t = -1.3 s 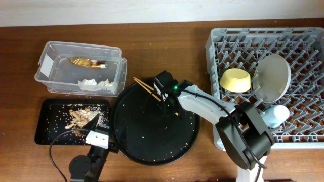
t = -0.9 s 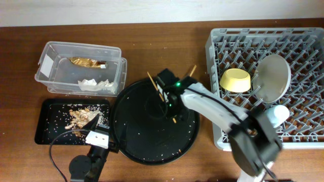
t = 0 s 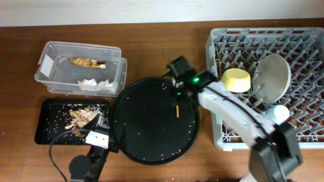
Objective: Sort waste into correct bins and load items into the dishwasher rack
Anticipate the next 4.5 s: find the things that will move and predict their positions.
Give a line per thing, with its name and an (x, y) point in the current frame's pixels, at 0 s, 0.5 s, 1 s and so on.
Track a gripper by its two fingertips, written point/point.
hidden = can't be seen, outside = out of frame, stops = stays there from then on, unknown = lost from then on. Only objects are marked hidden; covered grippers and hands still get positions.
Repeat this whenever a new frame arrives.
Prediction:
wooden chopstick: (177, 89) (199, 66) (216, 71) (222, 81) stops
robot's right gripper: (173, 97)/(182, 95) (178, 107)/(178, 107) (227, 81)/(228, 81) (207, 99)/(233, 94) (243, 106)/(275, 104) (226, 112)/(251, 110) stops

